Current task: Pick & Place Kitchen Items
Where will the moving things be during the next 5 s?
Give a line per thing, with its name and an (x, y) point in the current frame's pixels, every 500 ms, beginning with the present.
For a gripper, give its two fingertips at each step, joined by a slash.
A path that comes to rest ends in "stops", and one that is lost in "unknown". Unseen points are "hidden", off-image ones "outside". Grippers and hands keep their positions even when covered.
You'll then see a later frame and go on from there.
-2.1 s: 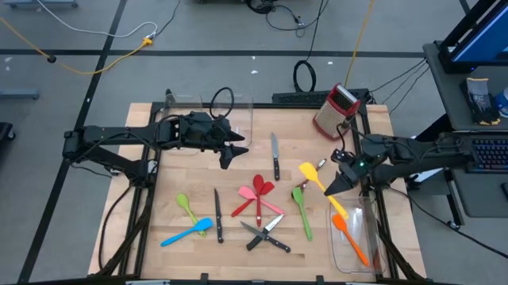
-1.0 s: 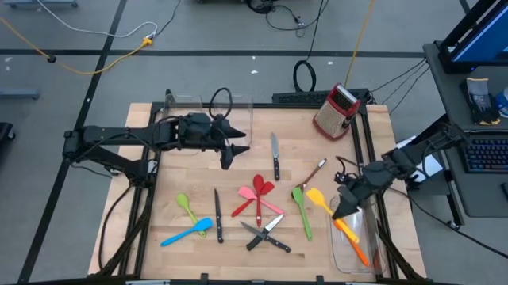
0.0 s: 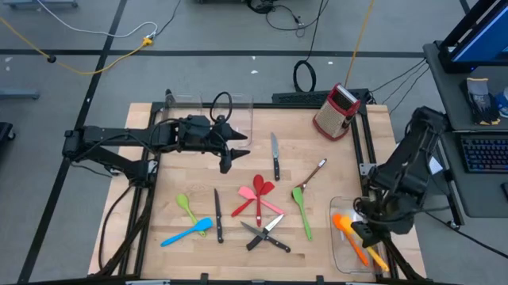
yellow spatula: (363, 241) (361, 236) (358, 230) (358, 233) stops
robot's left gripper: (248, 138)/(250, 152) (248, 140)/(250, 154) (248, 140)/(250, 153) (248, 140)/(250, 153) (248, 140)/(251, 153) (248, 141)/(251, 153) (245, 134)/(251, 144) (244, 132)/(251, 142) (246, 146)/(253, 152) (249, 169)/(257, 174) (217, 203)/(228, 205)
robot's right gripper: (366, 247)/(367, 247) (363, 236)/(364, 236) (361, 234)/(362, 234) (357, 234)/(362, 233) (354, 235)/(355, 235) (333, 231)/(333, 231) (325, 203)/(325, 203) (336, 181)/(336, 181) (347, 165)/(347, 165) (351, 160)/(351, 160) (352, 162)/(352, 162)

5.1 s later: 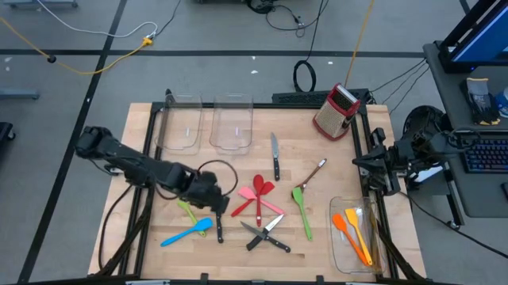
blue spatula: (189, 231) (189, 231) (189, 231) (189, 231) (190, 230) (192, 228) (195, 226) (210, 208) (224, 186) (237, 173) (260, 169)
robot's left gripper: (209, 206)/(220, 209) (190, 219)/(197, 231) (183, 228)/(187, 241) (183, 224)/(188, 237) (186, 228)/(189, 234) (186, 232)/(186, 233) (184, 235)/(184, 235) (215, 211)/(216, 212) (228, 189)/(228, 189) (232, 175)/(232, 175) (256, 165)/(256, 165)
robot's right gripper: (352, 162)/(352, 162) (352, 162)/(352, 162) (352, 162)/(352, 162) (352, 162)/(352, 162) (352, 162)/(352, 162) (352, 162)/(352, 162) (352, 162)/(352, 162) (352, 162)/(352, 162) (352, 163)/(352, 163) (351, 163)/(351, 163) (333, 178)/(333, 175)

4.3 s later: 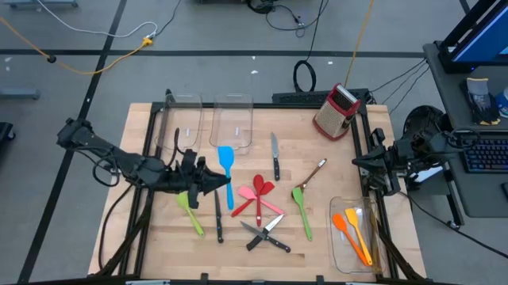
blue spatula: (228, 174) (251, 170) (274, 166) (286, 168) (290, 168) (291, 165) (290, 163) (294, 156) (310, 151) (320, 158) (324, 174)
robot's left gripper: (231, 179)/(231, 179) (243, 164)/(243, 164) (276, 171)/(276, 171) (292, 174)/(292, 174) (293, 173)/(293, 173) (292, 170)/(292, 170) (292, 170)/(292, 170) (288, 166)/(290, 173) (271, 170)/(274, 182) (269, 164)/(272, 176) (270, 169)/(270, 181)
robot's right gripper: (352, 163)/(351, 163) (343, 175)/(343, 174) (318, 183)/(318, 177) (302, 185)/(303, 170) (285, 184)/(285, 170) (283, 177)/(283, 173) (283, 175)/(283, 174) (285, 172)/(285, 171) (304, 162)/(305, 161) (318, 175)/(318, 175) (322, 190)/(323, 190)

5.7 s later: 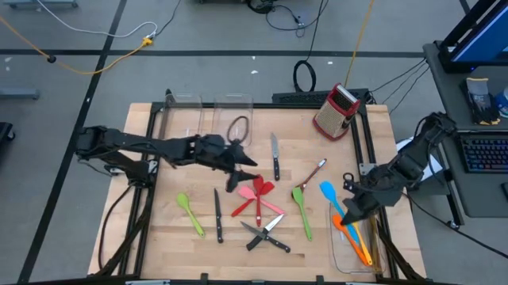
blue spatula: (339, 210) (356, 231) (358, 233) (355, 233) (353, 233) (351, 233) stops
robot's left gripper: (256, 166)/(256, 178) (233, 157)/(232, 169) (226, 158)/(225, 170) (226, 160)/(225, 172) (226, 160)/(225, 172) stops
robot's right gripper: (343, 225)/(343, 225) (367, 251)/(368, 250) (363, 242)/(364, 242) (359, 244)/(360, 244) (356, 246)/(357, 245) (356, 247)/(358, 247) (353, 246)/(356, 245) (356, 252)/(363, 248) (364, 252)/(367, 251) (339, 226)/(339, 226) (327, 202)/(327, 202)

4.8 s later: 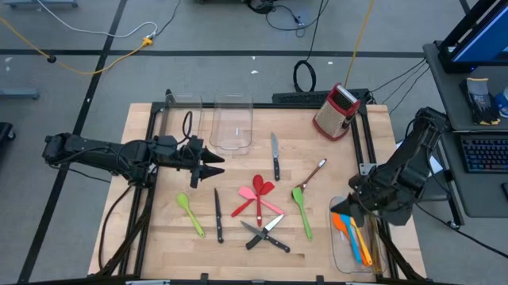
robot's right gripper: (331, 210)/(331, 210) (323, 196)/(323, 196) (316, 182)/(316, 182) (299, 181)/(299, 181) (300, 189)/(300, 189) (301, 197)/(301, 196) (303, 204)/(306, 198) (300, 205)/(304, 198) stops

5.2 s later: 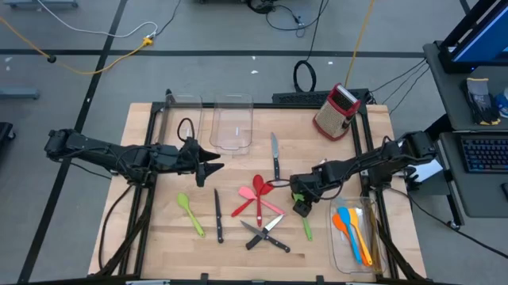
green spatula: (302, 211) (302, 211) (302, 211) (304, 211) (303, 209) (301, 208) (300, 207) (296, 197) (293, 192) (295, 192) (322, 200)
brown wooden spoon: (309, 178) (309, 178) (309, 178) (312, 176) (300, 175) (280, 177) (281, 180) (286, 182) stops
robot's right gripper: (299, 210)/(305, 202) (299, 209)/(306, 202) (299, 208)/(306, 201) (300, 205)/(305, 201) (297, 205)/(299, 203) (296, 205)/(297, 204) (296, 203)/(296, 203) (292, 192)/(292, 192) (286, 185)/(286, 185) (295, 188)/(295, 188) (325, 197)/(325, 197)

